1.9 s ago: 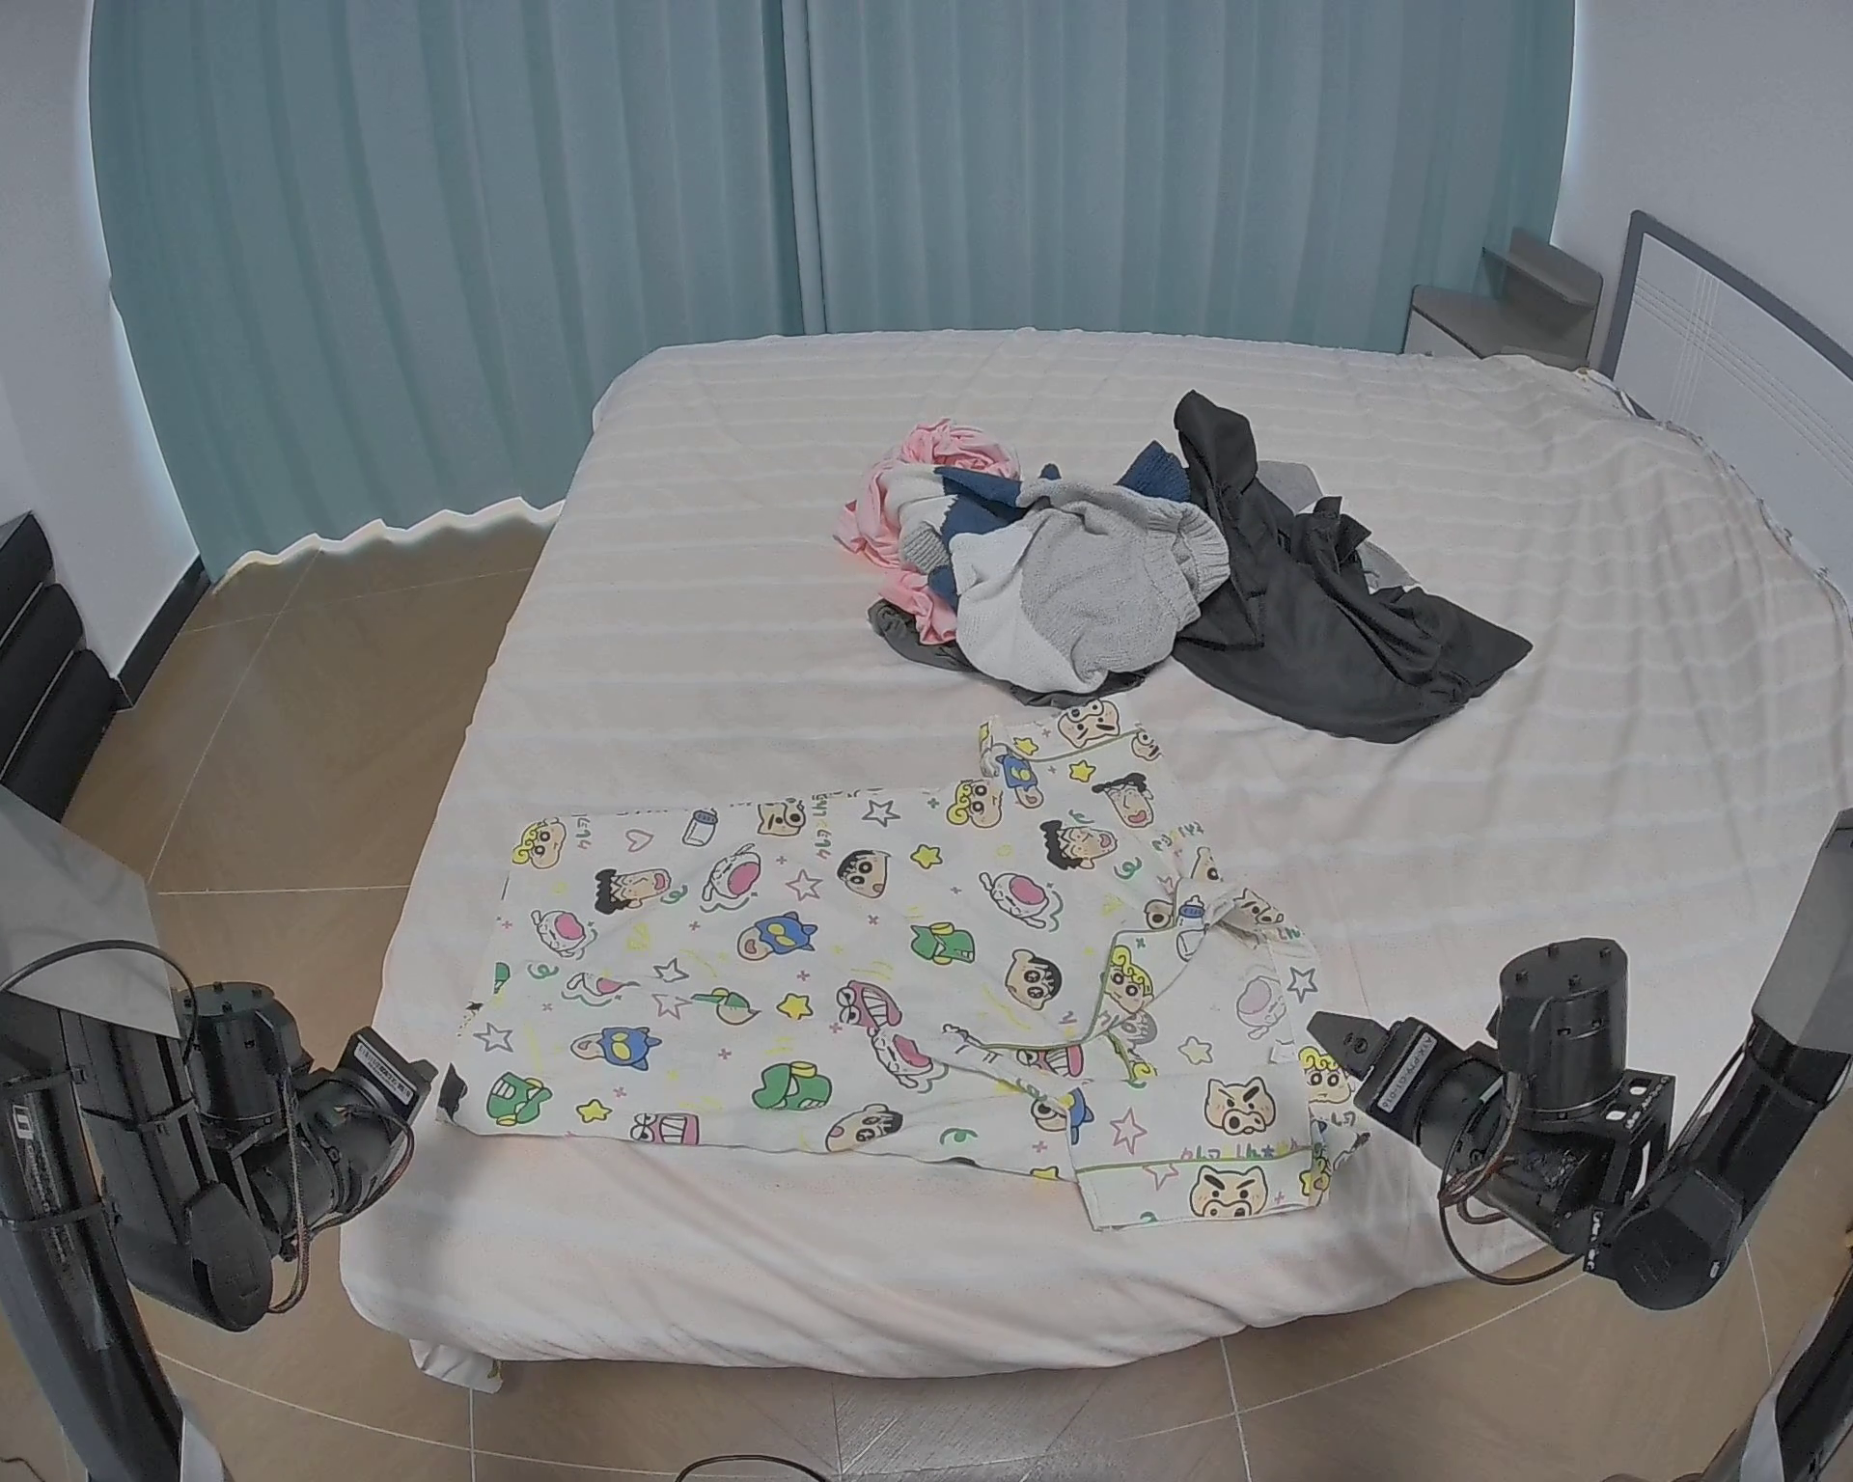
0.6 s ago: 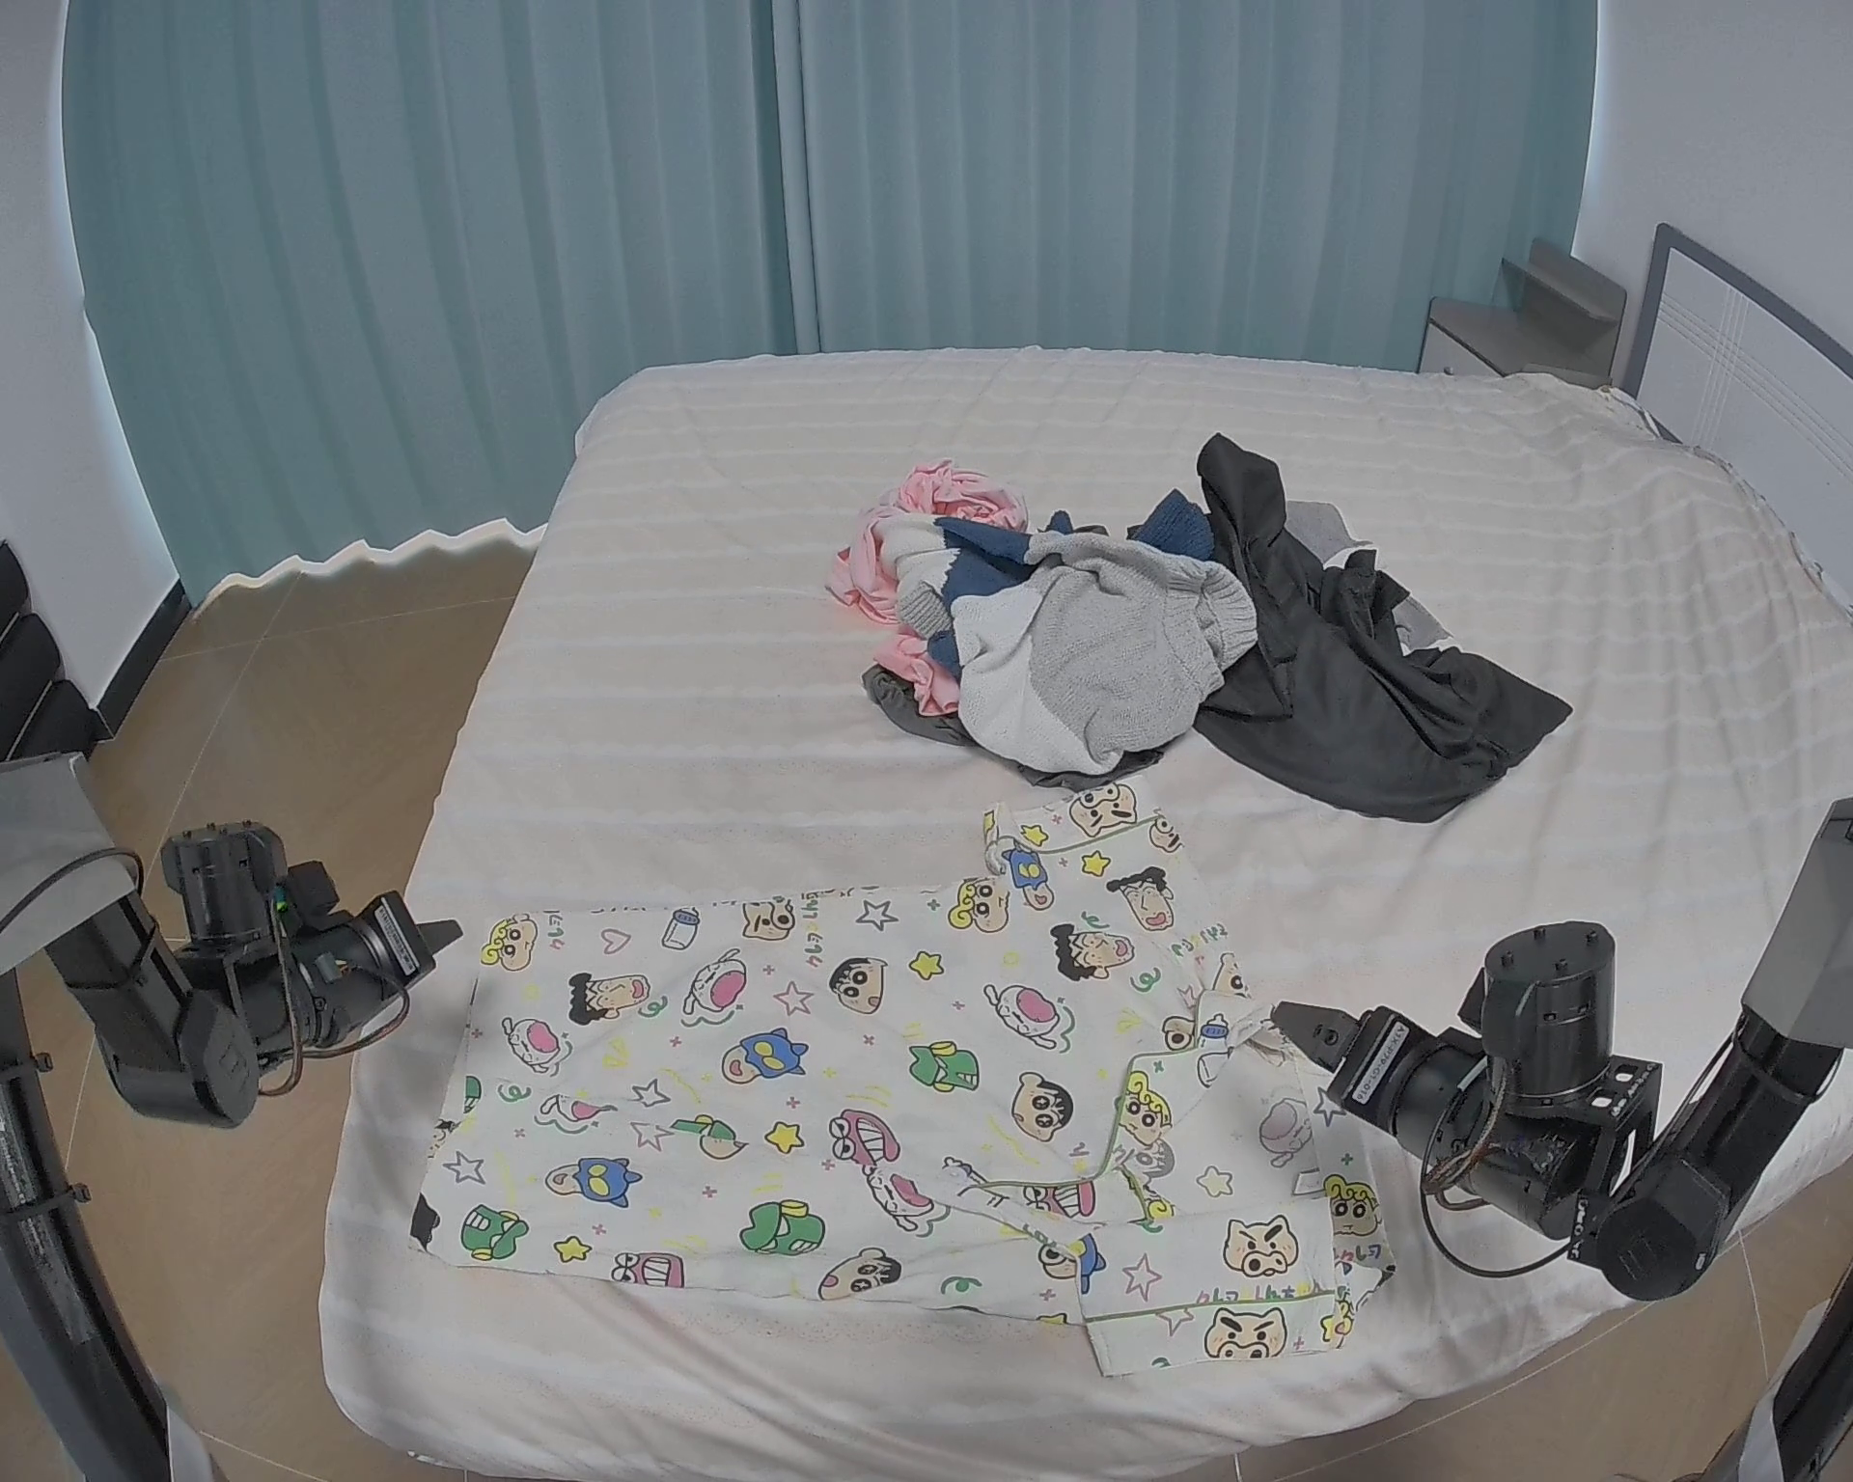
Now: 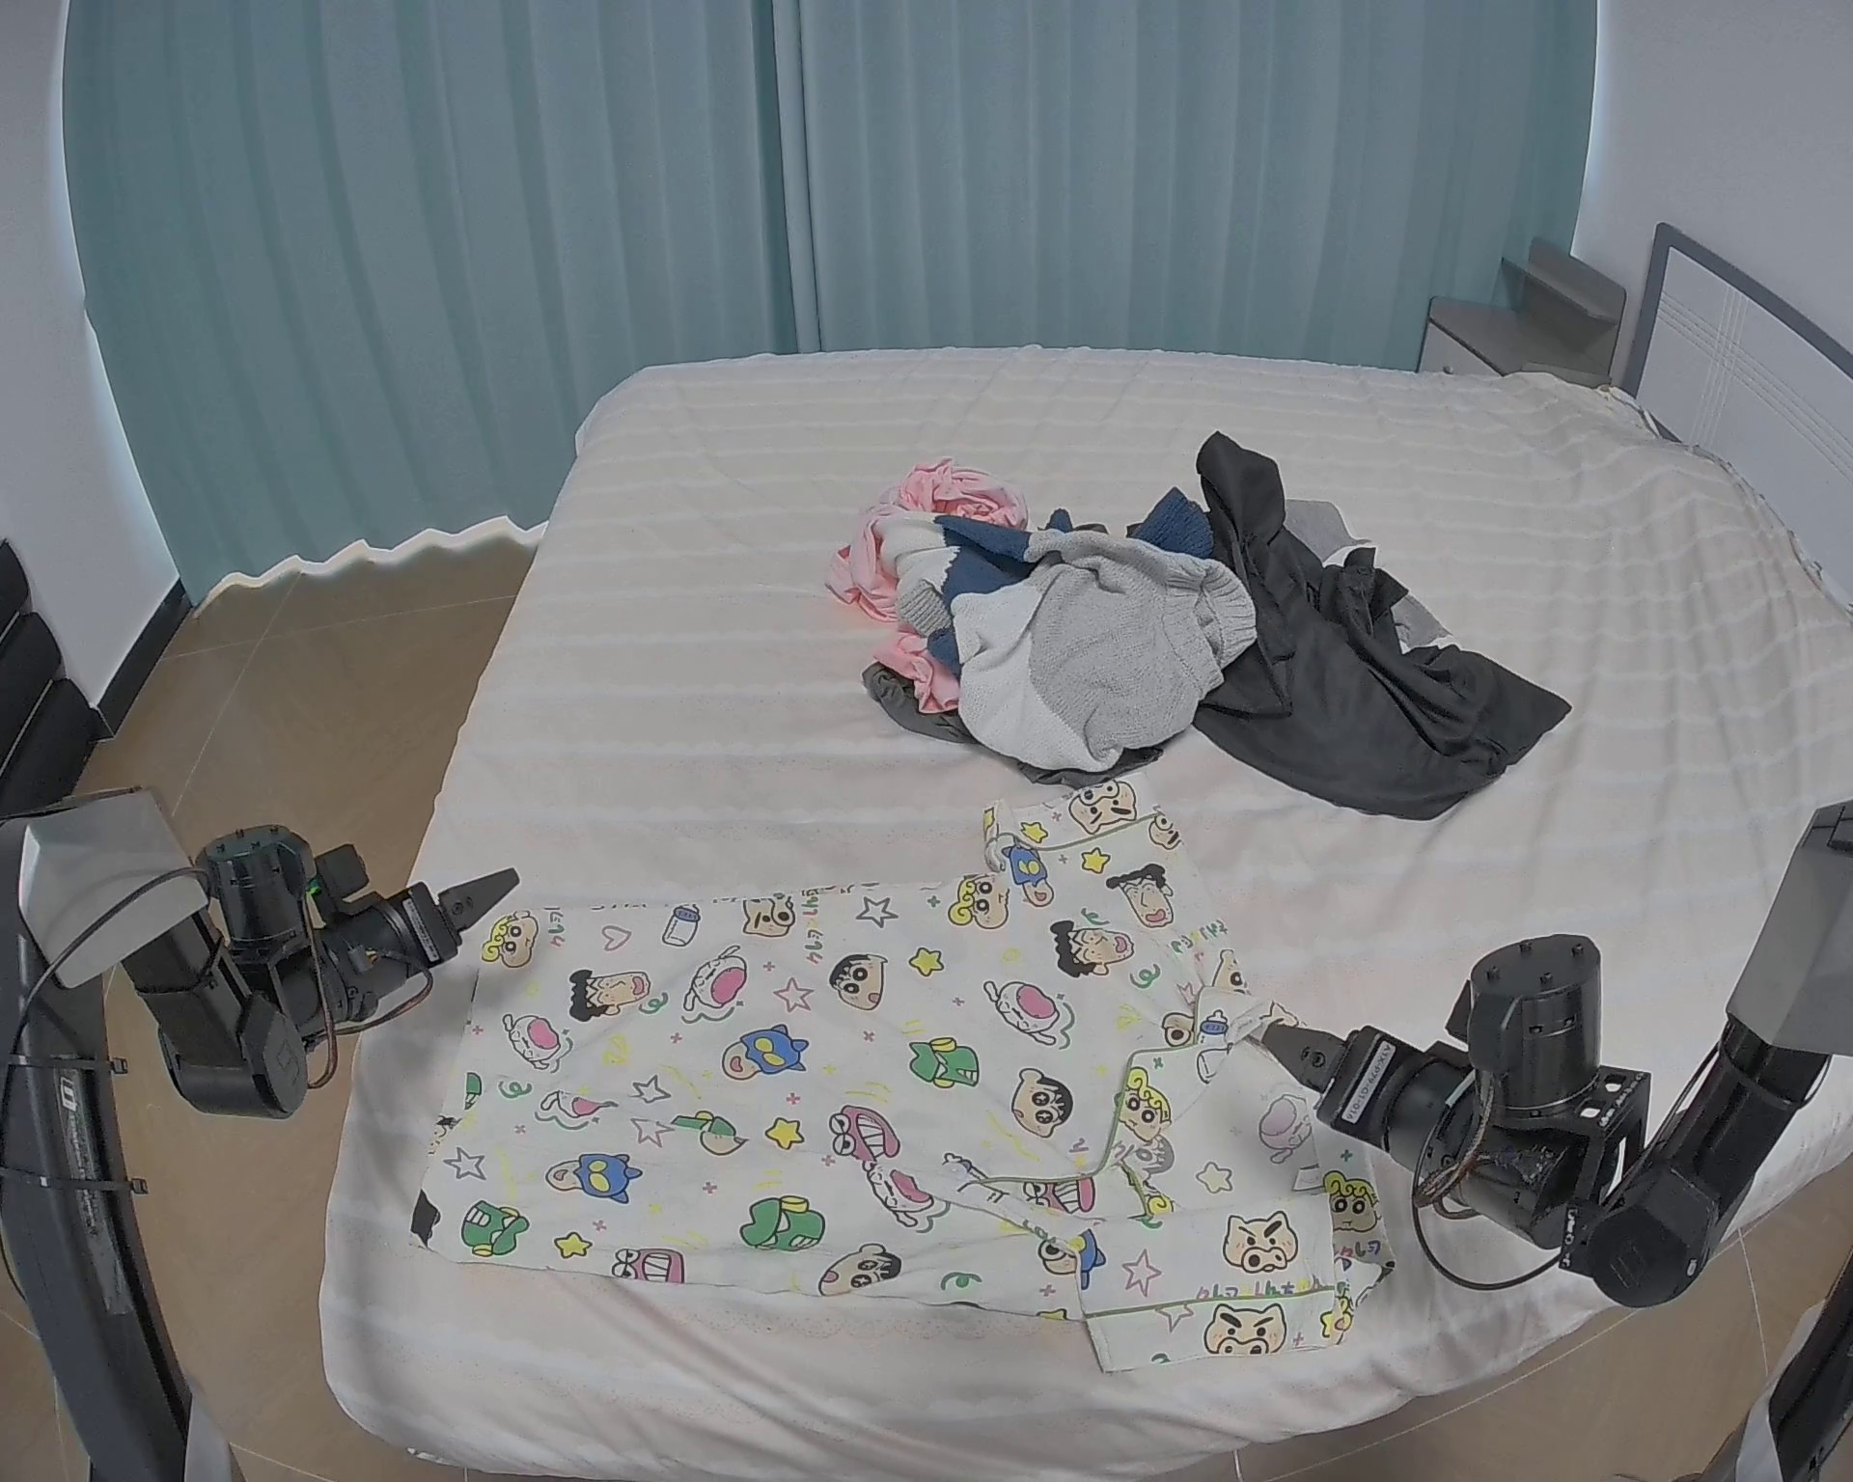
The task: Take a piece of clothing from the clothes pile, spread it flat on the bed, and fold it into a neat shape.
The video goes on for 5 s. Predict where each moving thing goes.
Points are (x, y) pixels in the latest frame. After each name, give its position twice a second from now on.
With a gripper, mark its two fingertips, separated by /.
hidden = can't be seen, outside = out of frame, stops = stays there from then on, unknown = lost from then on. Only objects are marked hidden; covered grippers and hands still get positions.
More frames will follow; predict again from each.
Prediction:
robot's left gripper: (432, 907)/(501, 874) (458, 941)/(528, 914) (481, 953)/(547, 922) (506, 918)/(509, 917) (486, 900)/(489, 898) (484, 908)/(486, 906) (484, 911)/(487, 908) (484, 911)/(486, 908) (477, 900)/(480, 898) (460, 908)/(464, 906) (436, 914)/(440, 912)
robot's right gripper: (1274, 1016)/(1380, 1069) (1259, 1033)/(1368, 1082) (1251, 1033)/(1359, 1083) (1224, 933)/(1331, 989) (1169, 879)/(1274, 919) (1101, 827)/(1206, 860) (1084, 850)/(1187, 879) (1146, 853)/(1150, 854) (1173, 844)/(1177, 845) (1195, 843)/(1200, 844) (1214, 915)/(1219, 915)

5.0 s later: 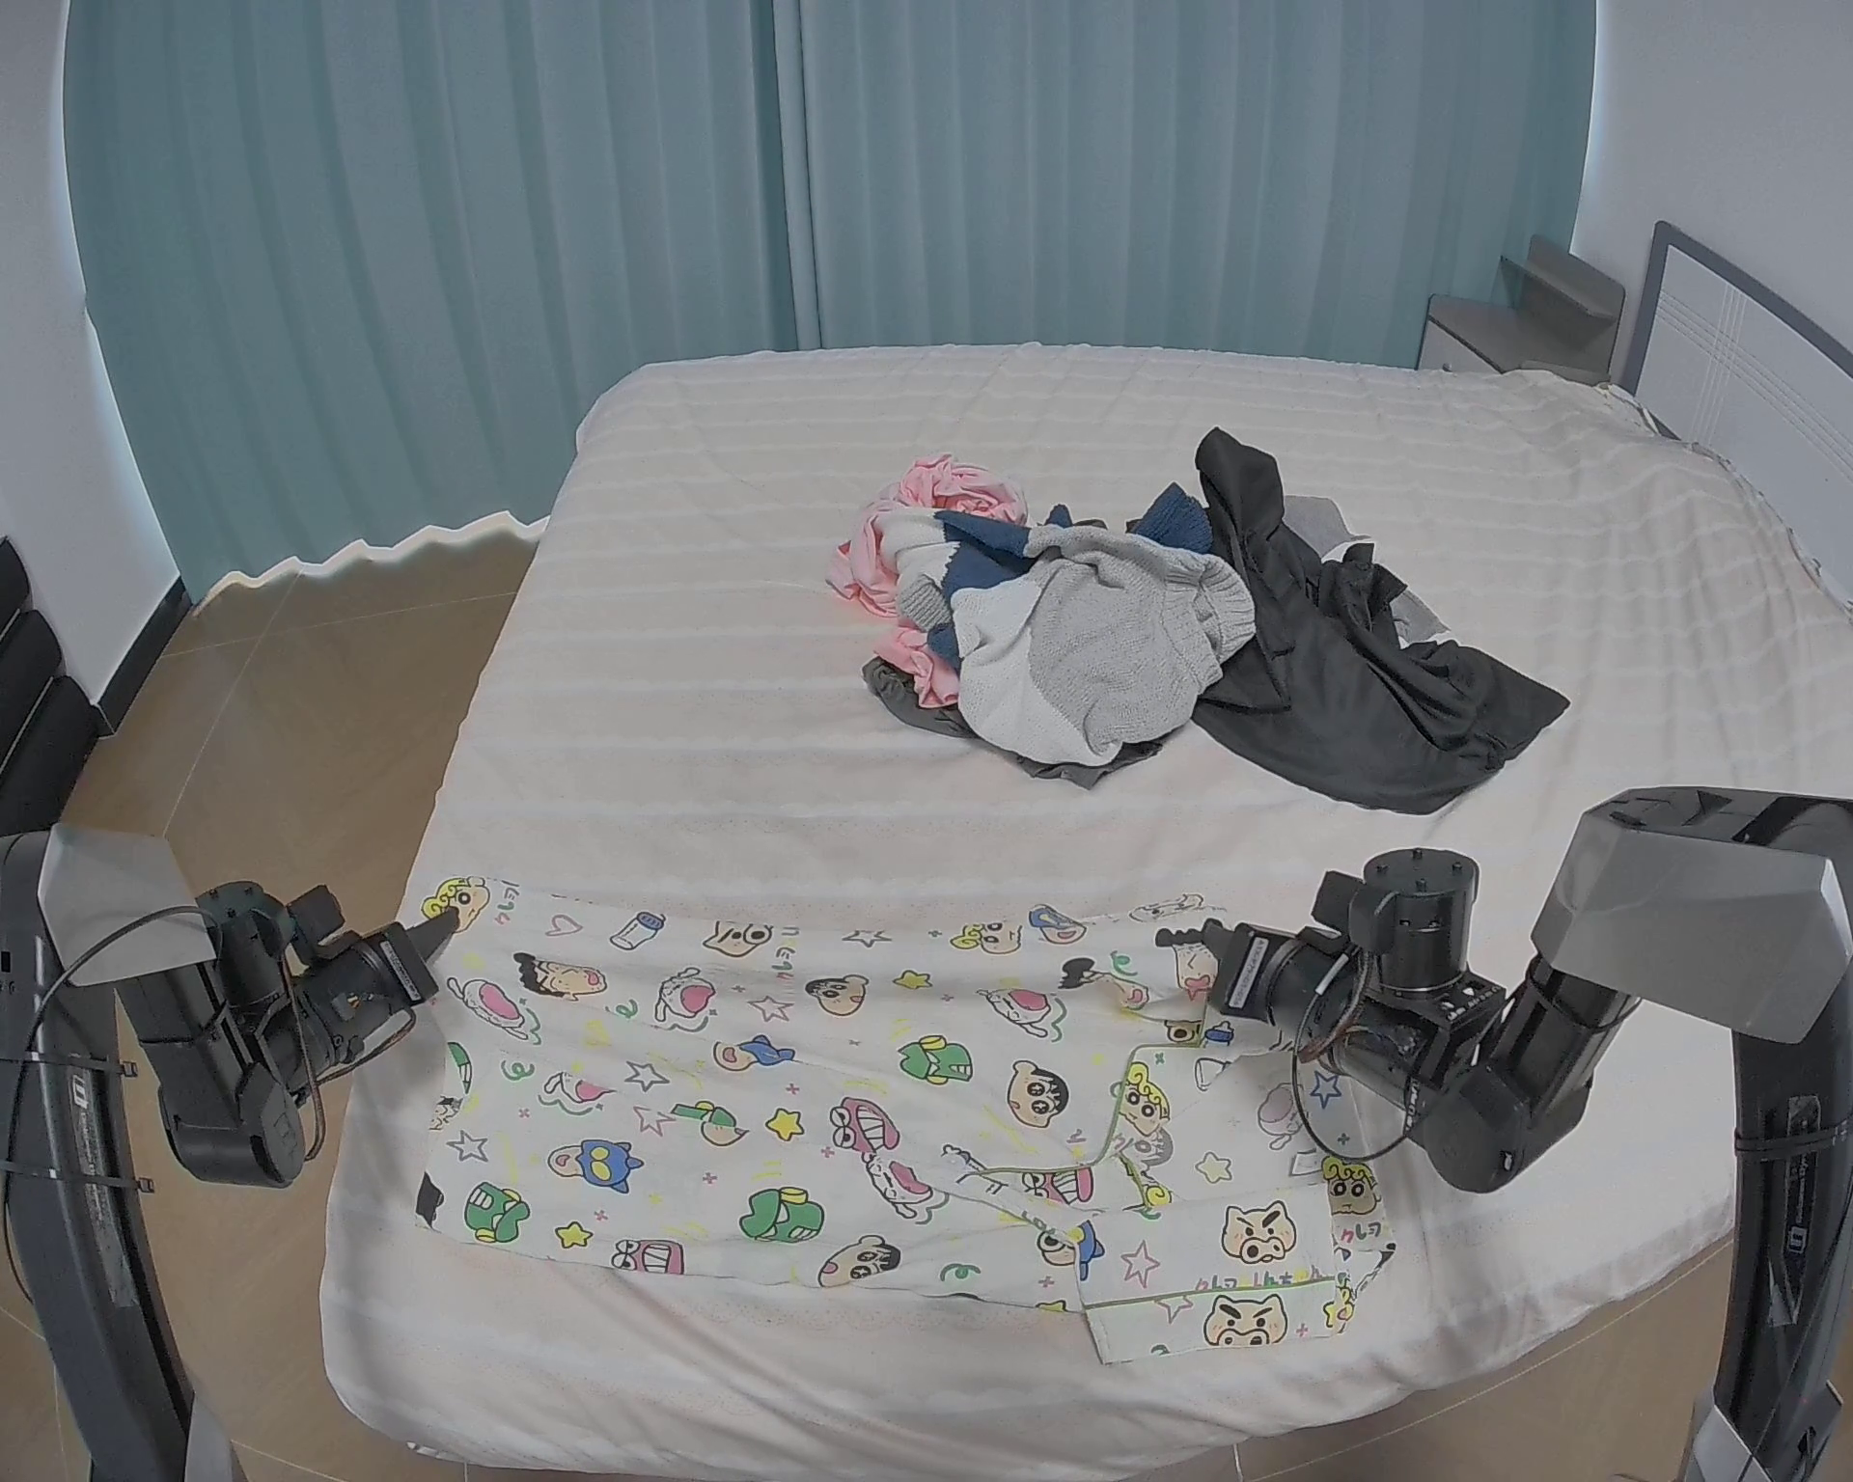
white cartoon-print pajama shirt: (903, 1106) (907, 1141) (912, 1168) stops
robot's left gripper: (436, 914)/(440, 912) (432, 966)/(436, 966) (442, 1055)/(447, 1056) (446, 1092)/(450, 1093) (446, 1103)/(454, 1105) (396, 1093)/(476, 1101) (347, 1081)/(403, 1049) (376, 1101)/(413, 1059) (394, 1134)/(435, 1102) stops
robot's right gripper: (1214, 915)/(1219, 915) (1235, 1005)/(1239, 1005) (1248, 1093)/(1253, 1093) (1255, 1136)/(1260, 1135) (1255, 1152)/(1259, 1151) (1208, 1155)/(1314, 1138) (1244, 1091)/(1350, 1079) (1214, 1020)/(1326, 1028) (1160, 941)/(1279, 967) (1183, 993)/(1231, 1000) (1225, 1017)/(1230, 1017)

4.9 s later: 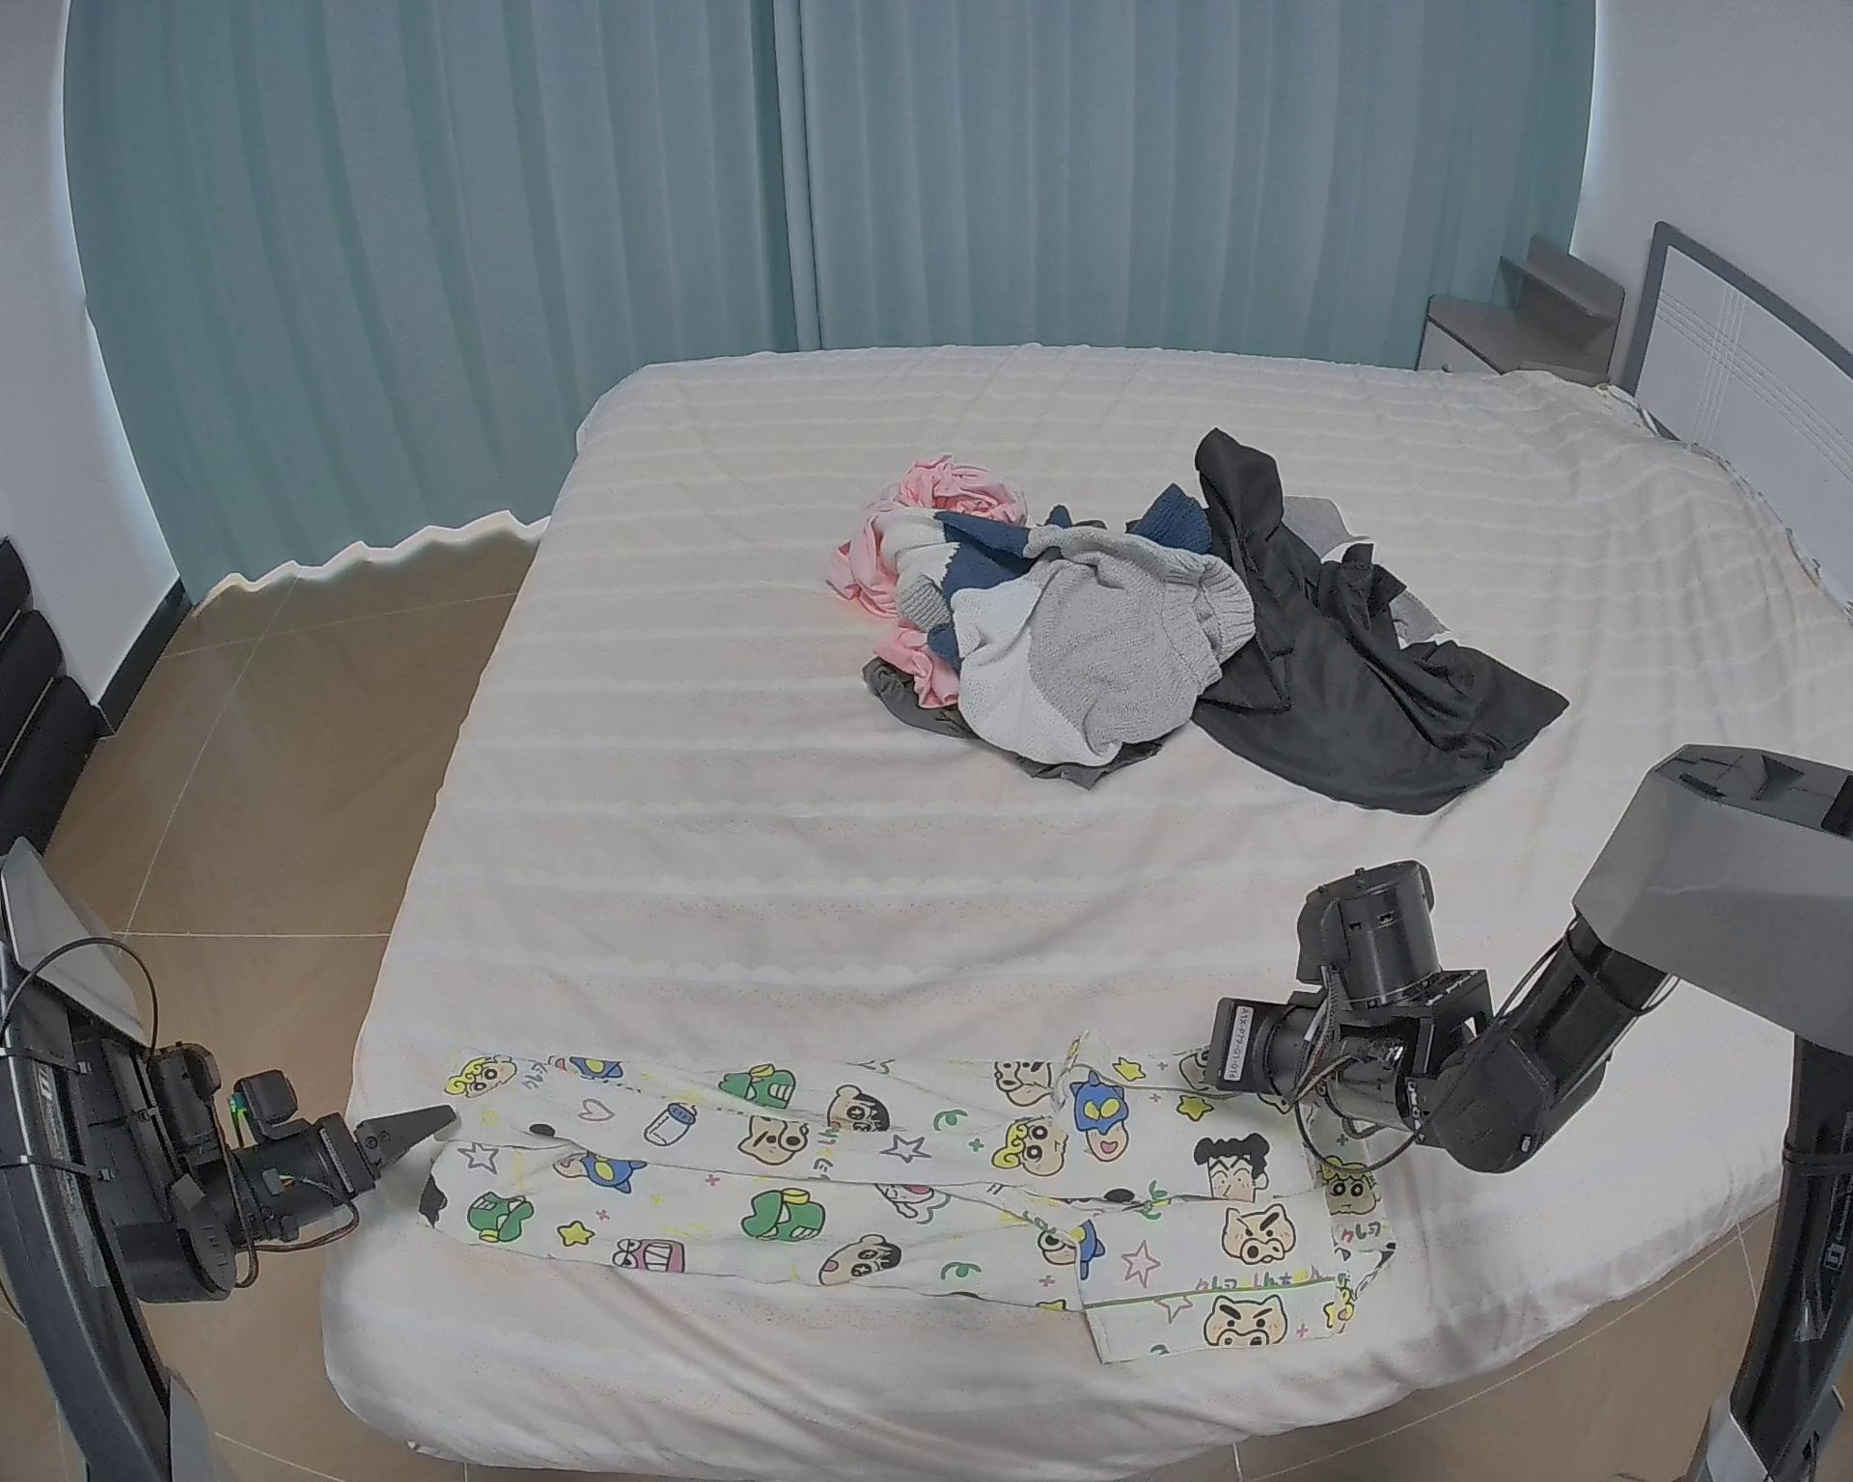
robot's left gripper: (398, 1142)/(441, 1113) (398, 1143)/(441, 1114) (398, 1141)/(441, 1113) (418, 1133)/(467, 1117) (427, 1081)/(491, 1071) (474, 1102)/(547, 1103) (437, 1098)/(514, 1112) (440, 1086)/(520, 1107) (461, 1112)/(538, 1134) (501, 1135)/(506, 1136) (460, 1110)/(465, 1112)
robot's right gripper: (1220, 1018)/(1225, 1019) (1266, 1005)/(1270, 1006) (1265, 993)/(1285, 997) (1243, 960)/(1360, 988) (1355, 915)/(1460, 970) (1474, 941)/(1555, 999) (1482, 949)/(1561, 1007) (1479, 963)/(1558, 1019) (1479, 967)/(1558, 1022) (1482, 966)/(1558, 1025) (1512, 942)/(1580, 1009)

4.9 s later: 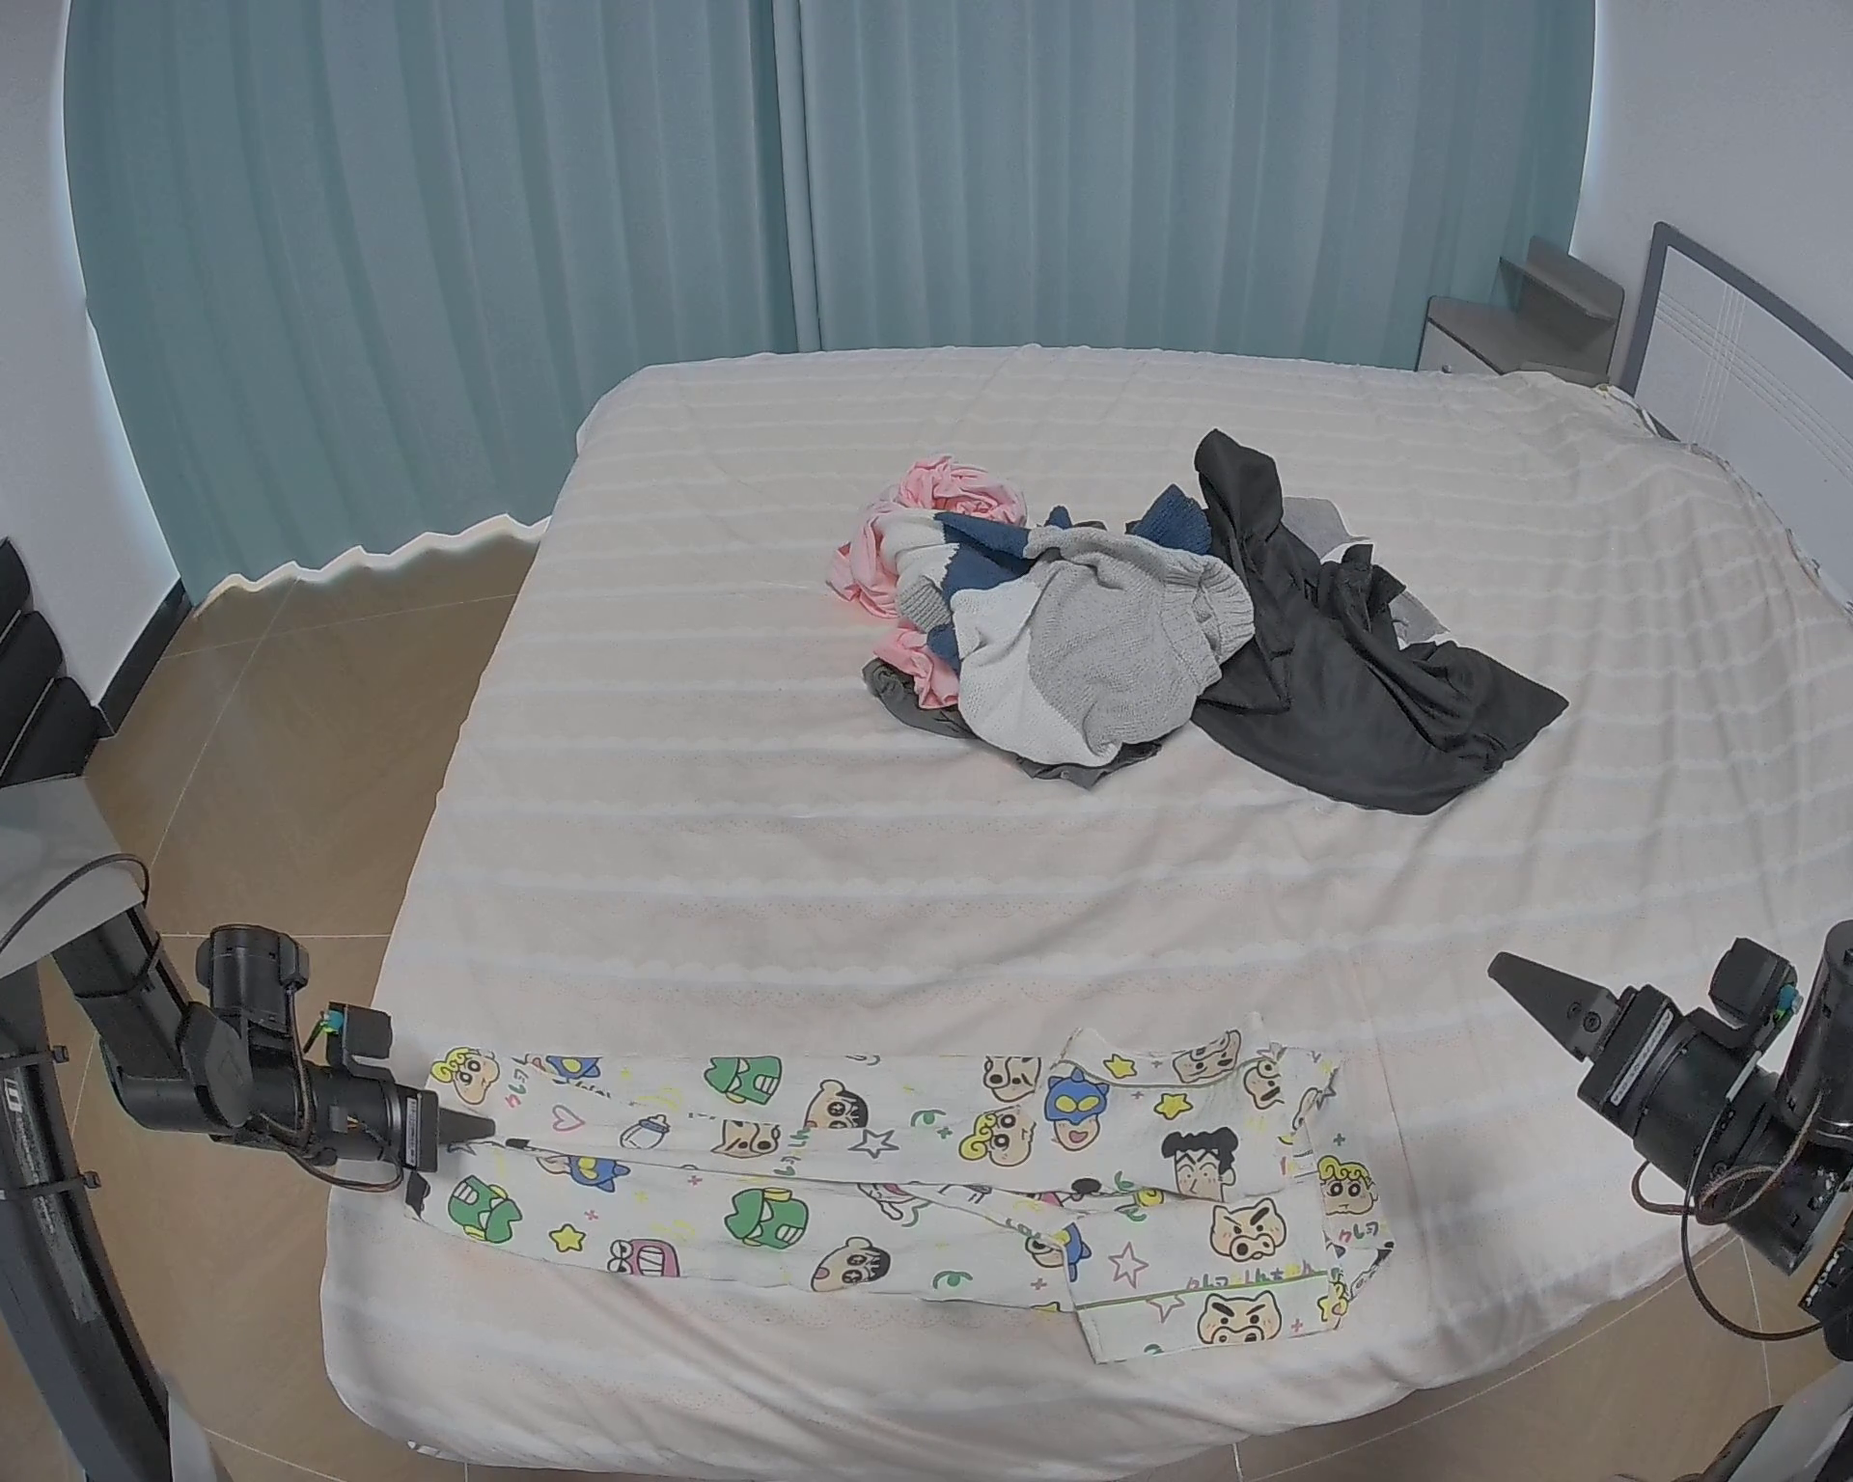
white cartoon-print pajama shirt: (903, 1172) (848, 1165) (751, 1151) (643, 1135) (582, 1120) (596, 1116) (634, 1121) (687, 1132) (732, 1138) (740, 1140) (750, 1148)
robot's left gripper: (476, 1121)/(481, 1122) (397, 1080)/(401, 1080) (297, 1047)/(301, 1047) (196, 1015)/(200, 1013) (146, 990)/(149, 988) (184, 962)/(187, 960) (364, 1001)/(368, 1001) (559, 1038)/(563, 1039) (687, 1002)/(693, 1003) (783, 1043)/(790, 1044) (813, 1020)/(821, 1020)
robot's right gripper: (1507, 945)/(1576, 1011) (1515, 942)/(1583, 1010) (1517, 941)/(1584, 1010) (1521, 936)/(1587, 1006) (1530, 928)/(1594, 1000) (1546, 918)/(1603, 992) stops

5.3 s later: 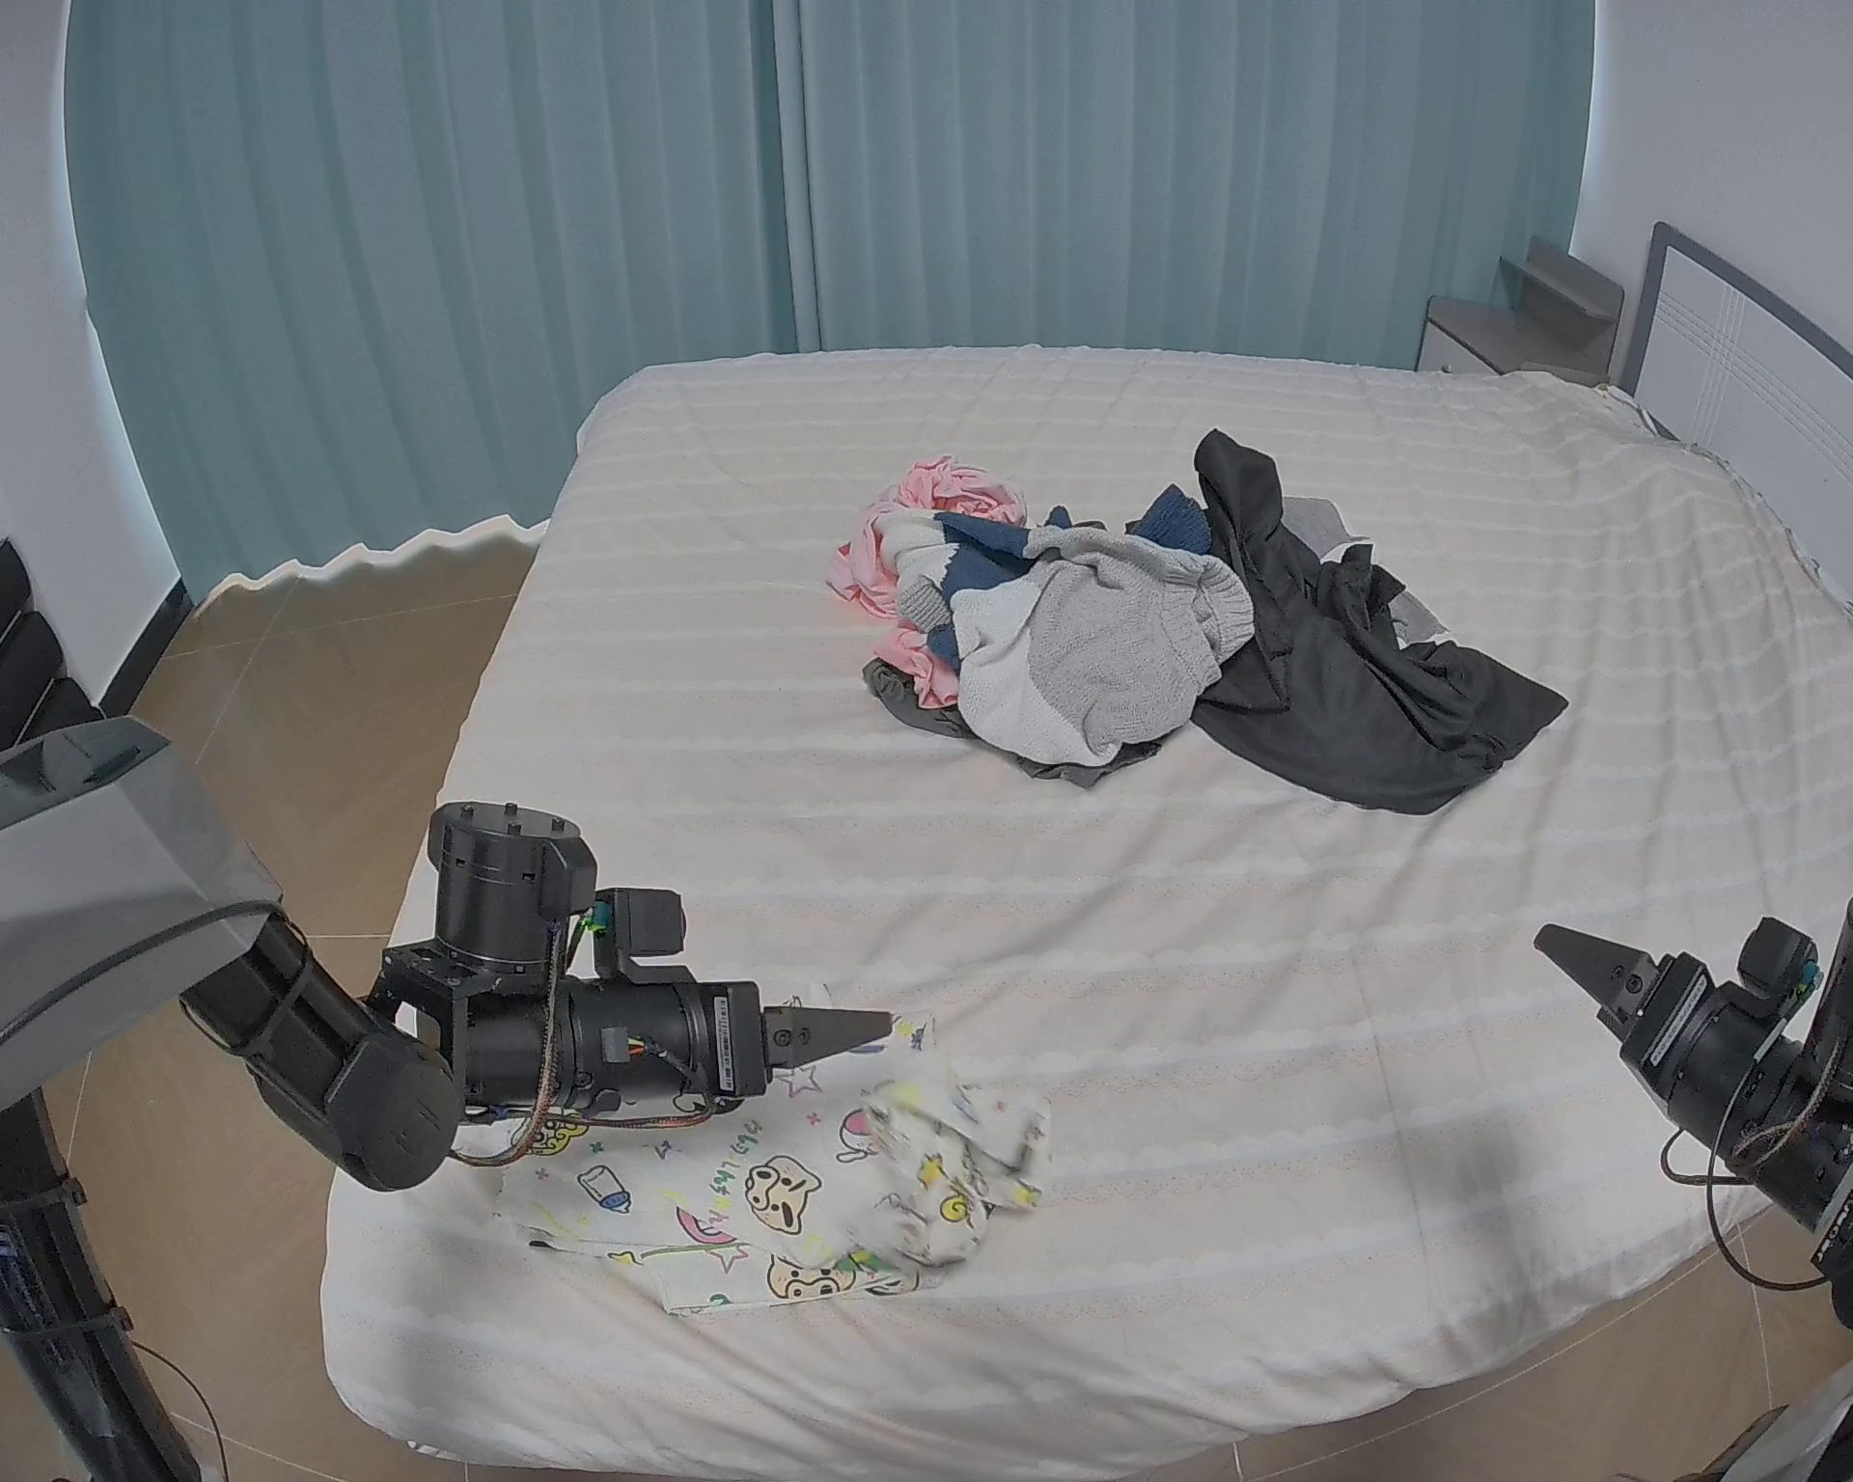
robot's left gripper: (777, 1015)/(875, 1015) (647, 917)/(737, 869) (383, 1021)/(364, 955) (366, 1154)/(335, 1124) (404, 1210)/(397, 1193) (411, 1218)/(403, 1199) (413, 1219)/(404, 1201) (415, 1223)/(409, 1209) stops
robot's right gripper: (1550, 918)/(1607, 994) (1534, 927)/(1592, 999) (1313, 798)/(1403, 883) (927, 918)/(1049, 989) (922, 1028)/(1042, 1095) (926, 1036)/(1047, 1102) (973, 1036)/(979, 1040) (976, 971)/(981, 974) (924, 941)/(1026, 994) (919, 1068)/(1054, 1111) (859, 1198)/(1005, 1208)

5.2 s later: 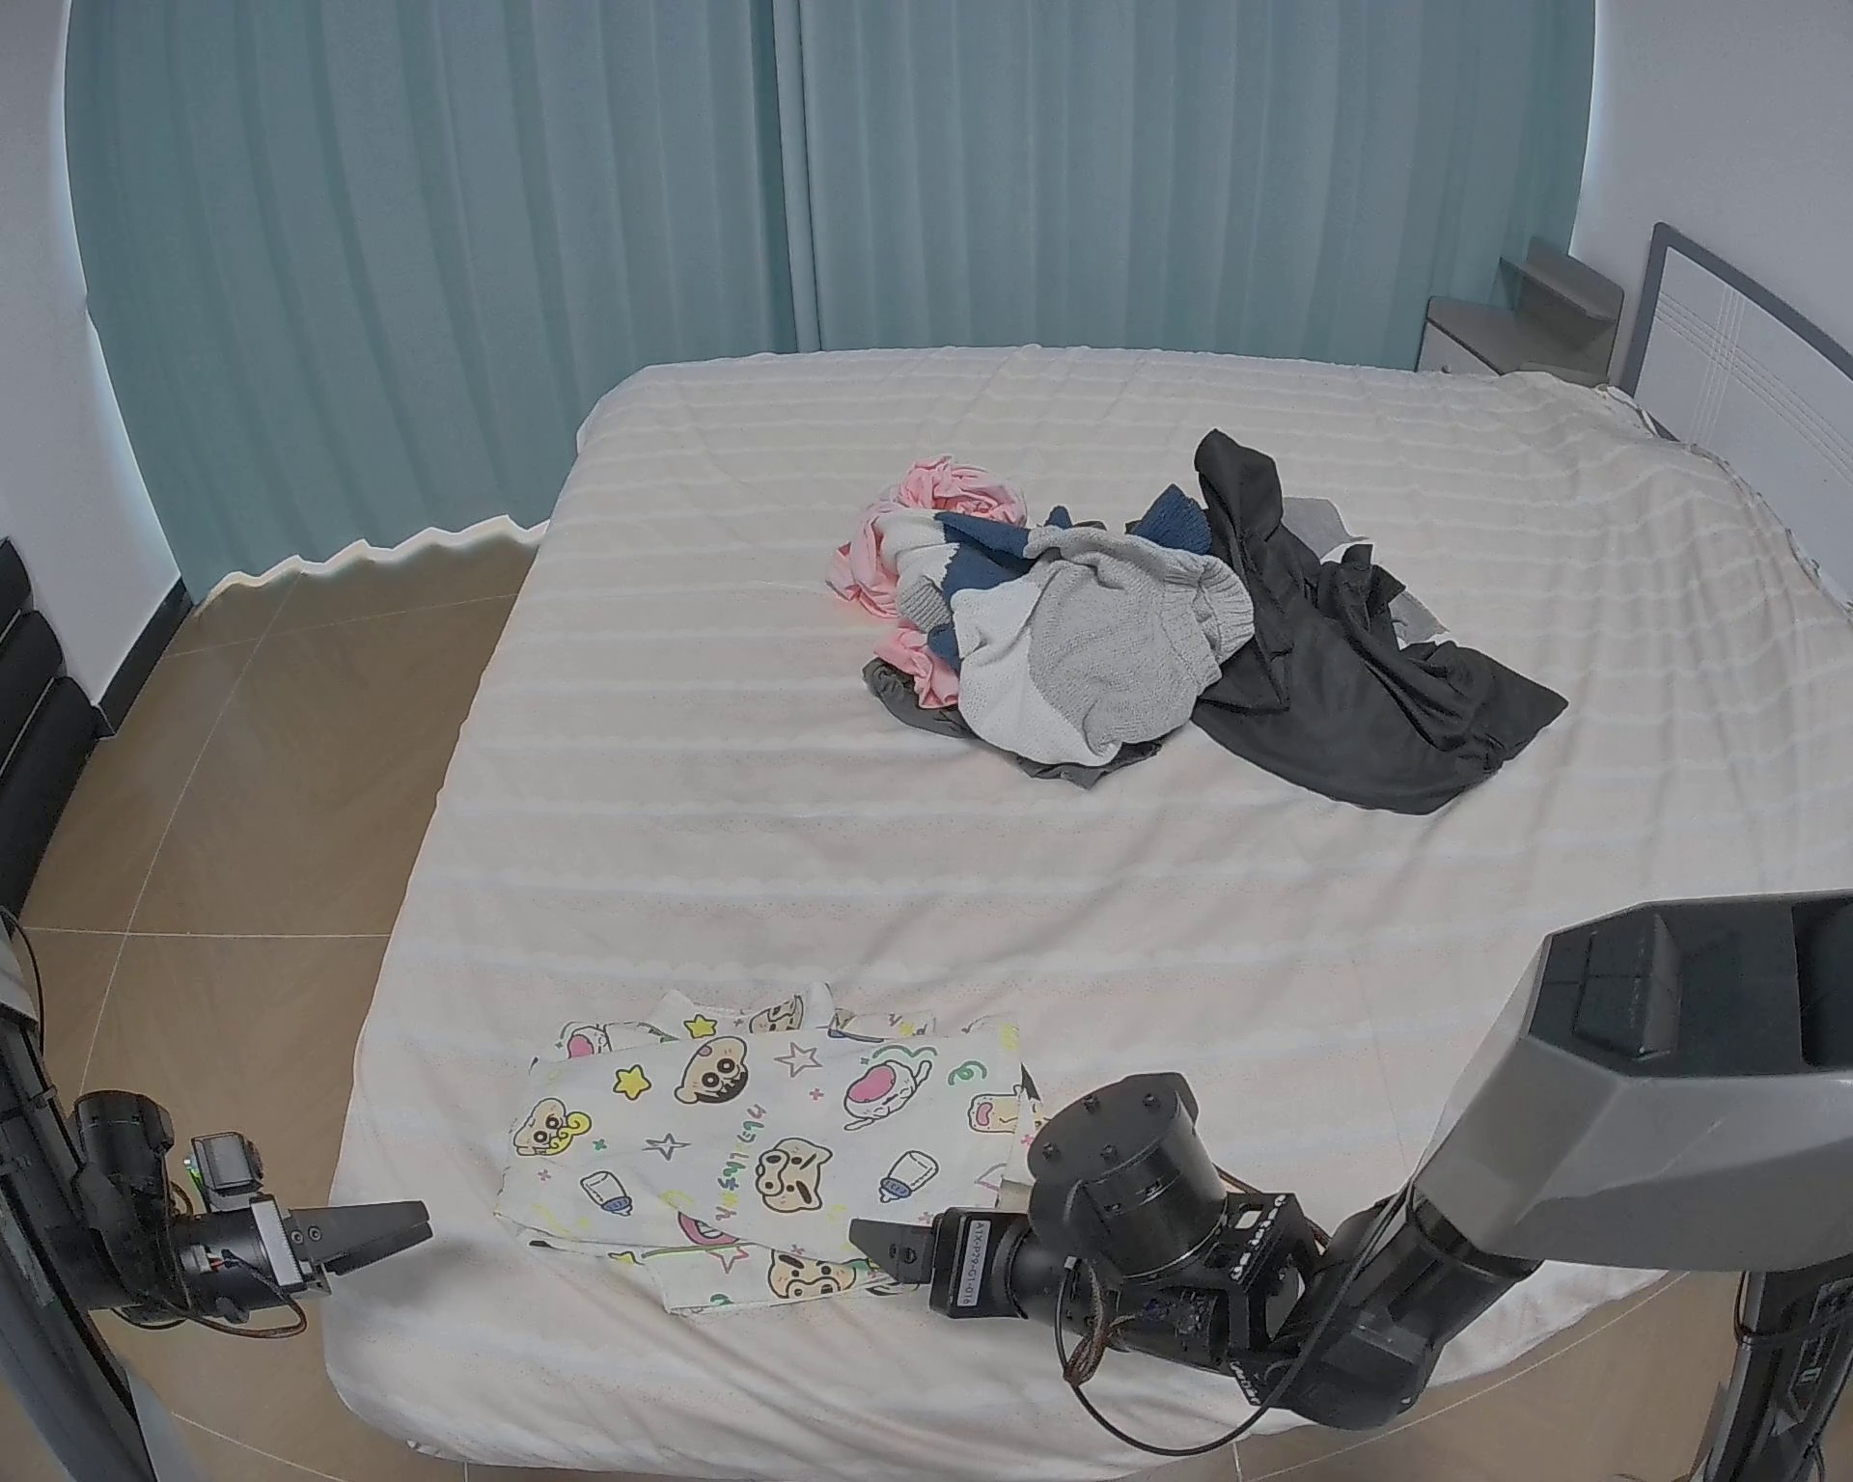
robot's left gripper: (420, 1227)/(414, 1214) (419, 1224)/(413, 1211) (419, 1223)/(413, 1210) (418, 1223)/(413, 1210) (418, 1223)/(413, 1210) (419, 1223)/(413, 1210) (418, 1222)/(414, 1211) (415, 1208)/(410, 1220) (407, 1175)/(373, 1222) (390, 1341)/outside outside
robot's right gripper: (852, 1210)/(998, 1218) (819, 1225)/(965, 1220) (903, 1247)/(916, 1246) (973, 1232)/(979, 1231) (990, 1250)/(996, 1249) (1010, 1259)/(1018, 1257) (1013, 1202)/(1149, 1186) (1325, 1091)/(1443, 1093) (1643, 1056)/(1721, 1067) (1803, 1061)/outside (1764, 1213)/(1847, 1168)

